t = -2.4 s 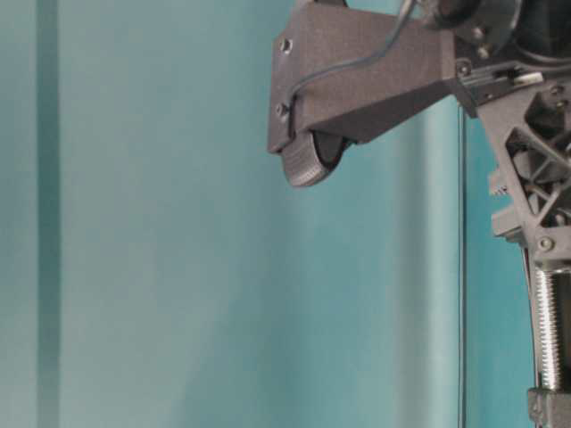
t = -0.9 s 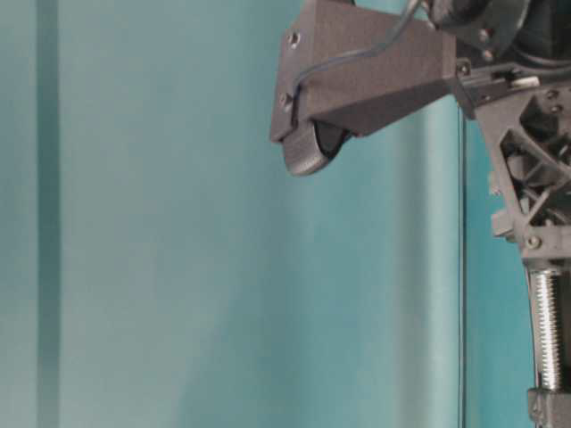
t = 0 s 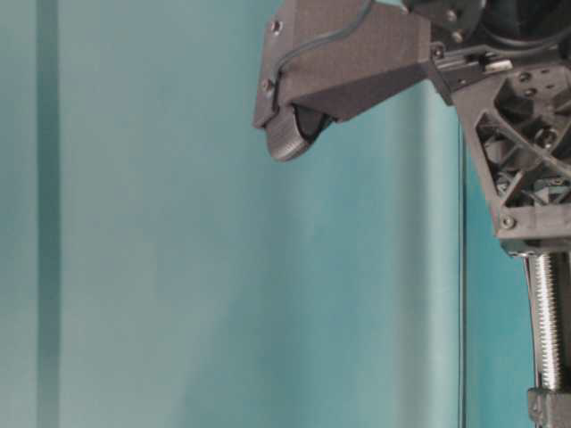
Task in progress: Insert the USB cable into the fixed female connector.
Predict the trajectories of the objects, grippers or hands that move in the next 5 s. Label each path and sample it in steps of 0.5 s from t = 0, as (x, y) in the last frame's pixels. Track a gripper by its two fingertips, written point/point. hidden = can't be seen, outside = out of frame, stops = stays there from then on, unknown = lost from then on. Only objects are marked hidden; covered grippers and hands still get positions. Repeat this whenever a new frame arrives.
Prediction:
right gripper: (569, 184)/(569, 160) (567, 184)/(567, 160) (565, 184)/(565, 160) (564, 184)/(564, 160) (564, 184)/(564, 160) (563, 184)/(563, 160) (562, 184)/(562, 160) (558, 195)/(563, 152) (552, 223)/(568, 136) (556, 227)/(569, 132) (525, 161)/(553, 93)

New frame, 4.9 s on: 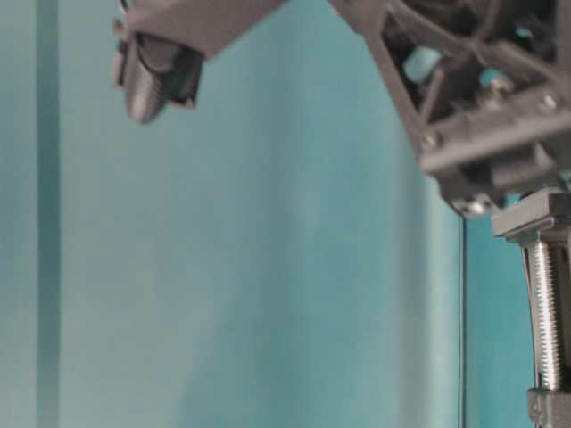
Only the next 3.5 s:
right gripper: (535, 198)/(567, 111) (494, 49)/(510, 36) outside outside outside outside outside outside

